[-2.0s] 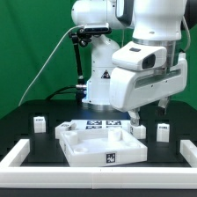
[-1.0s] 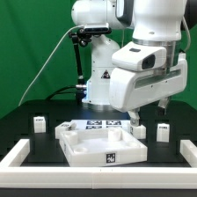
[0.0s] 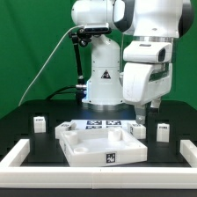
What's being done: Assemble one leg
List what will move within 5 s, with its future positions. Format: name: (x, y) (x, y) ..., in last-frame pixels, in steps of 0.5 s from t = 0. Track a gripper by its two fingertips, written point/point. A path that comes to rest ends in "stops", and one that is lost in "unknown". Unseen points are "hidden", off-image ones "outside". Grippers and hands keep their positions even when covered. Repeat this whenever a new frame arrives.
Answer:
white square tabletop: (102, 147) (102, 147) (102, 147) (102, 147) (102, 147) (102, 147) (102, 147) (102, 147) (107, 149) (116, 151) (139, 154)
gripper: (143, 123)/(153, 117) (140, 127)/(141, 120) (138, 128)/(137, 120) (126, 131)/(115, 122) (124, 131)/(114, 122) (103, 132)/(93, 122) (96, 142)/(88, 131) (94, 141)/(89, 134) (92, 138)/(91, 137) (104, 139)/(104, 138) (132, 143)/(132, 142)

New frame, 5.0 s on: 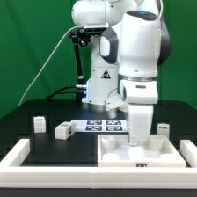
white square tabletop: (139, 154) (149, 155) (151, 156) stops
gripper: (132, 143)/(132, 142) (142, 145)/(142, 143) (143, 148)/(141, 141) (144, 150)/(140, 139) (147, 134)/(145, 126) (145, 130)/(148, 123) (140, 128)/(160, 123) (144, 126)/(170, 124) (150, 125)/(177, 125) (150, 122)/(176, 122) (150, 121)/(176, 121)

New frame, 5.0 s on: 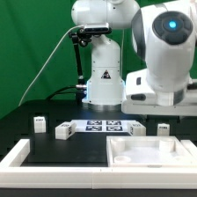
white table leg with tags: (163, 132) (163, 132) (163, 132) (163, 132) (165, 131) (165, 124) (167, 109) (169, 116) (172, 116) (175, 115) (176, 119)
gripper: (150, 121)/(176, 121) (152, 125)/(178, 126) (155, 130)/(180, 131) (153, 131)/(176, 131) (159, 131)/(170, 131) (159, 123)/(170, 123) (161, 104)/(173, 104) (163, 114)/(175, 113) (173, 107)/(187, 106) (171, 109)/(184, 108) (167, 114)/(180, 112)

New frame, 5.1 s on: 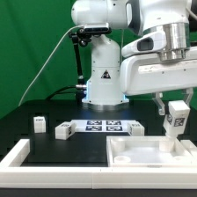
white square tabletop: (151, 156) (151, 156) (150, 155) (148, 154) (147, 153) (146, 153) (146, 153) (146, 153) (146, 153) (146, 153) (148, 153)
white table leg with tags: (176, 120) (182, 130) (181, 133) (181, 137) (179, 139) (177, 139) stops
gripper: (168, 114)/(181, 112) (172, 122)/(185, 120) (176, 129)/(190, 127) (177, 132)/(190, 130) (165, 134)/(182, 132) (159, 134)/(188, 132) (159, 122)/(189, 120) (160, 127)/(190, 124) (161, 135)/(191, 129) (164, 135)/(188, 131) (170, 134)/(184, 132)

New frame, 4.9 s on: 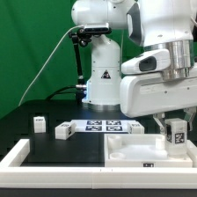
white square tabletop: (146, 153) (153, 154) (154, 156) (154, 156) (155, 156) (155, 156) (155, 156) (154, 156) (154, 156) (153, 156) (152, 155)
white table leg with tags: (176, 139) (181, 140) (183, 141) (186, 143) (186, 143) (186, 143) (186, 143) (185, 143) stops
gripper: (170, 134)/(183, 132) (173, 135)/(189, 133) (178, 134)/(190, 134) (173, 135)/(195, 134) (173, 138)/outside (173, 138)/outside (177, 139)/(195, 136) (178, 138)/(192, 136) (177, 138)/(192, 138) (177, 137)/(188, 138) (174, 136)/outside

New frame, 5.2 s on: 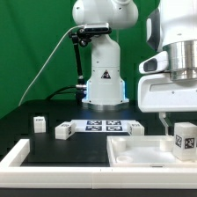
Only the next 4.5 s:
gripper: (175, 135)/outside (170, 136)/outside (168, 136)/outside (176, 136)/(192, 136) (175, 137)/(192, 137) (175, 139)/(189, 140) (174, 138)/(186, 140) (167, 136)/outside (175, 134)/outside (174, 135)/outside

